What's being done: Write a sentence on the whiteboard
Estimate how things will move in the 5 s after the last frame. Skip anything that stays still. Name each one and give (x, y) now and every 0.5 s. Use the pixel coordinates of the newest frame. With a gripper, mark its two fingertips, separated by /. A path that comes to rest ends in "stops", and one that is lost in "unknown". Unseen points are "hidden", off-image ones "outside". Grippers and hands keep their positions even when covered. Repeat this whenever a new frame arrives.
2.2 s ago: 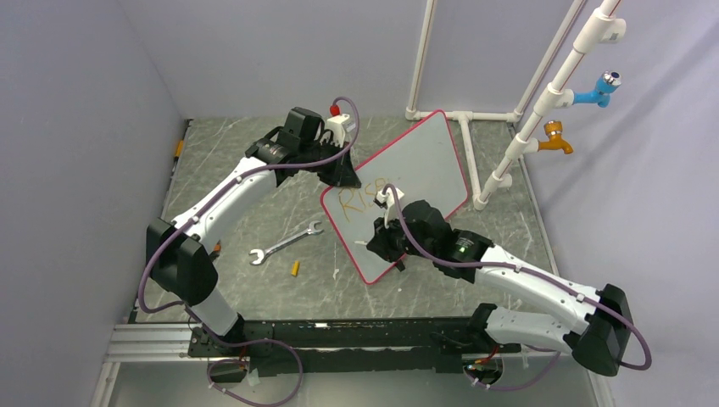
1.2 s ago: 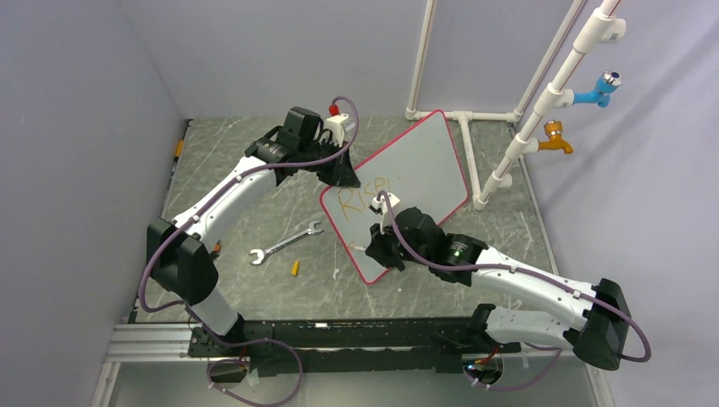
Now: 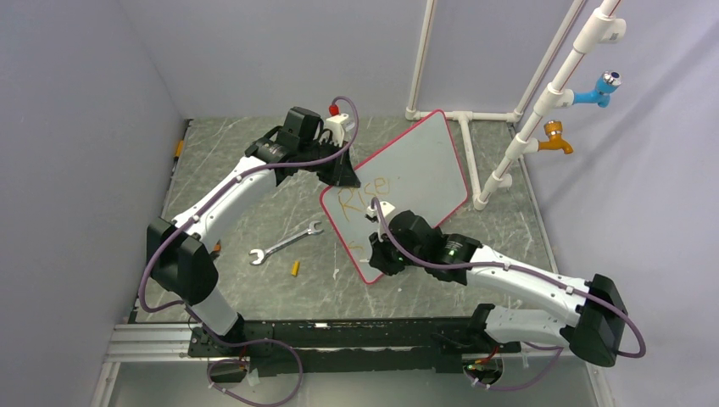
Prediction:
white marker pen: (375, 262) (377, 250) (378, 239) (378, 231) (376, 235) (373, 238) (372, 237) (376, 242) (384, 255) (383, 255) (379, 244)
robot's right gripper: (372, 261)/(373, 259) (364, 245)/(367, 243) (372, 232)/(375, 230) (377, 229)/(379, 228) (375, 237)/(377, 235) (371, 237)/(373, 235) (370, 235)/(372, 233) (374, 240)/(376, 239) (380, 255)/(382, 253) (380, 253)/(382, 252) (376, 241)/(378, 240)

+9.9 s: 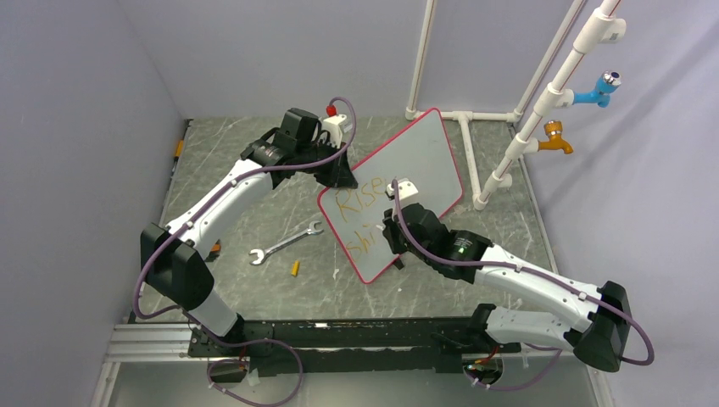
red-framed whiteboard: (392, 195) (392, 195) (385, 191) (372, 184) (367, 179) stops
white marker pen: (389, 233) (388, 233) (386, 233) (380, 229) (373, 223) (368, 219) stops
robot's left gripper: (354, 183)/(355, 183) (354, 184)/(354, 184) (351, 182)/(352, 183) (327, 170)/(328, 171) (329, 169)/(330, 169) stops
robot's right gripper: (385, 231)/(388, 230) (385, 231)/(388, 230) (383, 232)/(386, 230) (378, 225)/(381, 224) (370, 217)/(373, 216) (365, 216)/(367, 215) (369, 214)/(371, 213) (365, 211)/(367, 210) (365, 212)/(367, 211) stops

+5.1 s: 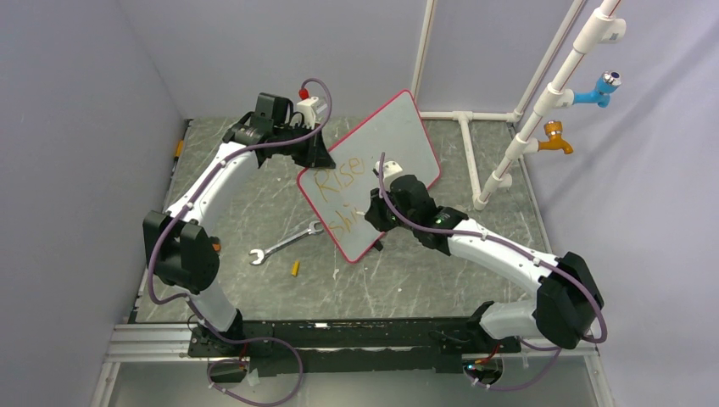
white marker pen: (371, 217) (367, 208) (367, 208) (375, 215) (377, 217) (377, 208) (377, 206) (375, 207) (382, 205) stops
robot's right gripper: (367, 216)/(369, 214) (364, 206)/(367, 204) (365, 205)/(367, 204) (370, 213)/(372, 212) (374, 220)/(376, 219) (376, 207)/(379, 206) (374, 205)/(376, 204) (372, 205)/(375, 204) (378, 203)/(381, 202) stops

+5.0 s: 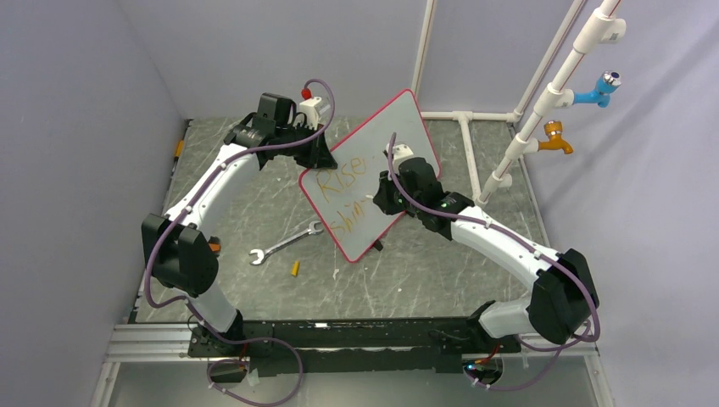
white marker pen: (380, 200) (376, 202) (377, 211) (383, 215) (389, 211) (392, 207) (396, 212) (393, 209) (397, 203) stops
robot's right gripper: (374, 200)/(377, 199) (371, 201)/(373, 200) (372, 212)/(374, 211) (379, 215)/(381, 214) (382, 201)/(384, 200) (387, 195)/(389, 195) (393, 210)/(395, 209) (390, 207)/(392, 206) (393, 201)/(395, 200) stops

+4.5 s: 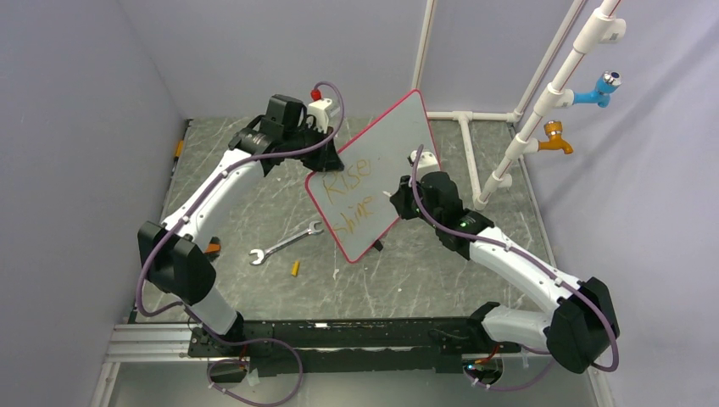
white marker pen: (395, 199) (394, 199) (392, 196) (390, 186) (391, 189) (394, 202) (392, 199) (391, 193) stops
robot's right gripper: (393, 197)/(395, 197) (394, 197)/(396, 196) (389, 194)/(392, 193) (386, 183)/(389, 183) (386, 188)/(389, 188) (390, 201)/(392, 201) (389, 200)/(391, 200) (387, 192)/(390, 191) (389, 185)/(391, 184) (392, 186)/(394, 186) (391, 196)/(393, 195)

